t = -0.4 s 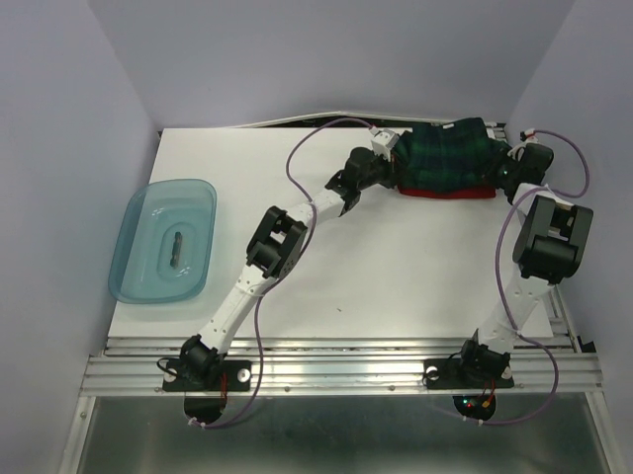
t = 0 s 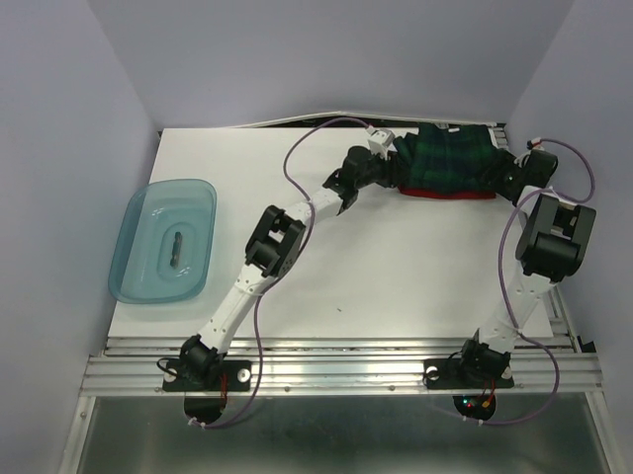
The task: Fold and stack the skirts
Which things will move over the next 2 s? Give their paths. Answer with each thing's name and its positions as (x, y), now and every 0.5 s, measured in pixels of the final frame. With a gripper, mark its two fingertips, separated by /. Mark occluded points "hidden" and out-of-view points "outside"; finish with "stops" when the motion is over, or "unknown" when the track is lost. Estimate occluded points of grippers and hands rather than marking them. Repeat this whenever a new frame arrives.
robot's left gripper: (400, 169)/(408, 173) (372, 162)/(394, 168) (321, 127)/(349, 138) (261, 193)/(290, 209) unknown
robot's right gripper: (479, 174)/(495, 185) (489, 167)/(513, 181) (502, 142)/(532, 150) (450, 210)/(473, 213) unknown

